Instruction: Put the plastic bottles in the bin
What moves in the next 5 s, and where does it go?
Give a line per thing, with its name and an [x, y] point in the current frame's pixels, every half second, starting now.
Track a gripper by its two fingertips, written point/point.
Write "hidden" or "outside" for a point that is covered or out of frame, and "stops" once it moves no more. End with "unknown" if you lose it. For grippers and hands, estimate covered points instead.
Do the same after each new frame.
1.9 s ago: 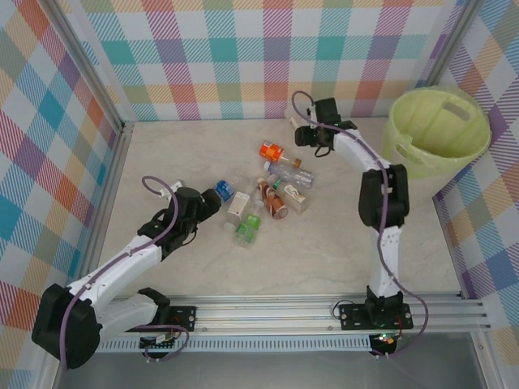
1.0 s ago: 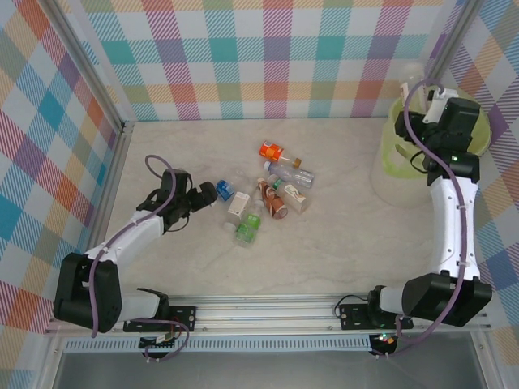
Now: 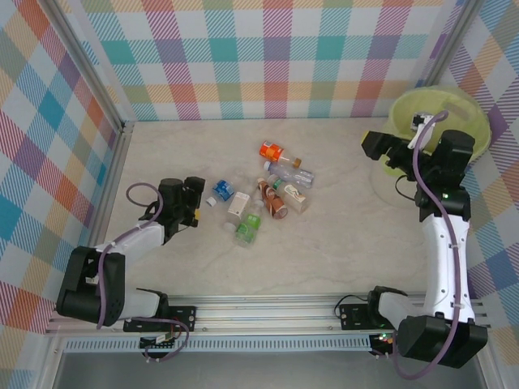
bottle with blue label: [228, 186] [228, 186] [229, 185] [220, 180] [234, 160] [266, 175] [280, 182] [283, 185] [307, 169] [360, 128] [428, 104]
robot's left gripper: [198, 210]/[202, 184] [212, 210]/[207, 188] [216, 203]/[212, 193] [203, 197]/[202, 190] [208, 160]/[211, 154] [254, 162]/[259, 160] [259, 165]/[264, 163] [255, 165]/[271, 158] [205, 171]/[225, 156] [191, 185]/[210, 166] [191, 187]/[210, 169]
robot's right gripper: [366, 133]/[388, 138] [363, 139]/[384, 143] [361, 143]/[383, 147] [352, 148]/[371, 151] [309, 176]/[327, 159] [275, 195]/[286, 165] [275, 195]/[282, 178] [278, 197]/[285, 181] [300, 179]/[311, 165] [359, 129]/[378, 124] [422, 107]/[443, 112]

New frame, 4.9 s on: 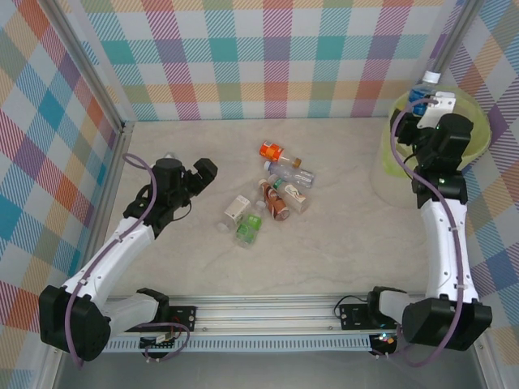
bottle with blue label: [419, 103] [461, 108] [435, 135] hidden [427, 144] stops
bottle with green neck band and cream label: [289, 194] [289, 194] [289, 194] [289, 194] [289, 194] [289, 194] [290, 192] [292, 186] [312, 164] [387, 122] [439, 94]
robot's left gripper: [191, 186]/[210, 167] [191, 188]/[210, 169] [196, 194]/[215, 175] [204, 199]/[225, 184] [202, 211]/[222, 197] [203, 216]/[222, 200] [202, 213]/[219, 197] [202, 211]/[219, 193] [205, 214]/[221, 196] [208, 212]/[224, 194] [208, 209]/[225, 192]
robot's right gripper: [402, 109]/[423, 111] [445, 113]/[468, 120] [446, 115]/[481, 125] [386, 114]/[417, 118] [314, 150]/[337, 141] [291, 197]/[308, 190] [289, 203]/[305, 195] [296, 202]/[308, 195] [305, 187]/[317, 180] [363, 136]/[379, 134] [424, 106]/[443, 109]

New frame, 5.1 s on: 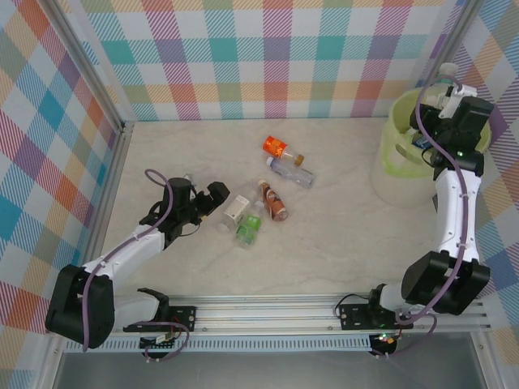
bottle with green neck band and cream label: [437, 96] [436, 134] [436, 134] [436, 134] [436, 134] [436, 134] [436, 134] [436, 134] [436, 134] hidden hidden
square bottle with white label: [238, 208] [238, 208] [238, 208] [238, 206] [238, 205] [235, 202] [236, 195] [254, 183] [272, 171] [305, 155] [348, 135]
robot's left gripper: [209, 207]/[227, 191] [214, 208]/[232, 193] [215, 206]/[237, 195] [222, 208]/[243, 210] [222, 213]/[239, 216] [225, 211]/[237, 213] [224, 196]/[235, 198] [249, 177]/[259, 180] [266, 175]/[275, 179] [260, 171]/[282, 181] [238, 172]/[265, 180]
robot's right gripper: [421, 108]/[444, 114] [404, 108]/[433, 113] [378, 118]/[400, 120] [354, 139]/[372, 144] [350, 140]/[368, 144] [333, 142]/[351, 146] [321, 144]/[340, 149] [278, 144]/[292, 149] [264, 143]/[280, 147] [273, 144]/[286, 145] [332, 125]/[348, 126]

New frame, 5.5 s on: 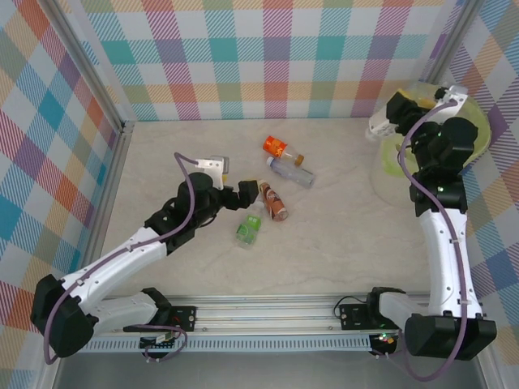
square bottle with white label: [395, 113] [455, 116] [438, 131] [436, 142] stops
clear unlabelled bottle with white cap: [291, 172] [291, 172] [291, 172] [291, 172] [291, 172] [291, 172] [291, 172] [290, 171] [290, 172] [305, 159] [339, 127]
robot's left gripper: [226, 177]/[253, 180] [218, 181]/[246, 182] [221, 182]/[247, 181] [218, 182]/[244, 181] [217, 182]/[243, 180] [210, 189]/[236, 183] [201, 196]/[225, 186] [199, 200]/[223, 189] [202, 203]/[226, 192] [204, 203]/[227, 192] [208, 203]/[231, 192]
robot's right gripper: [400, 91]/[422, 96] [475, 98]/[491, 115] [455, 108]/[474, 128] [449, 112]/[472, 138] [411, 110]/[441, 126] [319, 146]/[346, 143] [298, 177]/[317, 165] [295, 184]/[308, 171] [299, 189]/[307, 180] [303, 182]/[311, 172] [336, 155]/[346, 148]

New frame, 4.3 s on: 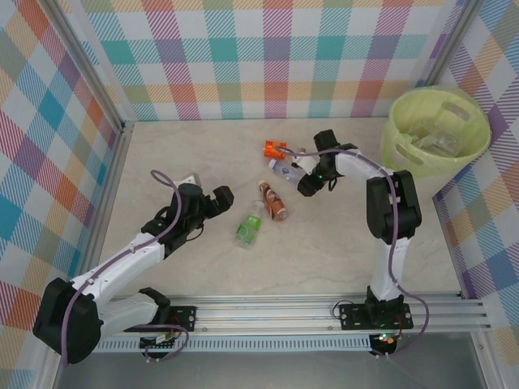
clear unlabelled bottle with white cap: [292, 174] [321, 142] [388, 108] [434, 92] [435, 111] [428, 131] [423, 131] stops
bottle with orange label: [283, 151] [283, 155] [283, 156] [282, 155] [283, 156] [283, 156] [283, 156] [283, 156] [283, 156] [290, 161] [298, 168]
robot's left gripper: [203, 203]/[226, 192] [205, 204]/[228, 193] [209, 202]/[232, 191] [211, 201]/[234, 189] [213, 202]/[235, 191] [213, 202]/[235, 191] [213, 203]/[235, 190] [207, 204]/[228, 191] [203, 207]/[224, 193] [199, 210]/[220, 196] [198, 213]/[220, 198]
robot's right gripper: [301, 191]/[309, 181] [307, 174]/[316, 164] [361, 145]/[372, 141] [416, 113]/[428, 118] [411, 109]/[428, 122] [380, 106]/[400, 112] [310, 130]/[327, 123] [285, 148]/[297, 132] [273, 150]/[284, 134] [270, 163]/[278, 150] [274, 175]/[282, 159]

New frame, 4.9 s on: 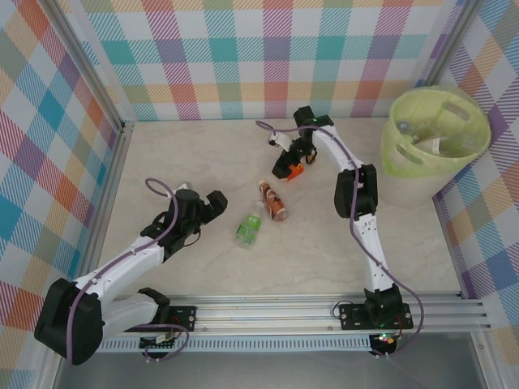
bottle with orange label: [297, 167] [300, 170] [302, 174] [302, 171] [302, 166] [306, 152] [342, 120] [410, 100] [422, 102] [412, 107] [410, 109]
robot's left gripper: [199, 213]/[220, 198] [198, 213]/[220, 199] [198, 214]/[219, 200] [194, 217]/[215, 202] [195, 218]/[217, 204] [203, 216]/[224, 203] [218, 209]/[238, 196] [221, 205]/[240, 193] [220, 206]/[240, 193] [223, 211]/[245, 201] [230, 226]/[257, 229]
robot's right gripper: [274, 175]/[281, 159] [279, 158]/[297, 145] [293, 159]/[316, 171] [293, 170]/[310, 182] [298, 170]/[310, 179] [298, 137]/[310, 143] [333, 114]/[350, 115] [422, 90]/[442, 97] [406, 89]/[431, 104] [387, 91]/[413, 102] [351, 126]/[369, 128]

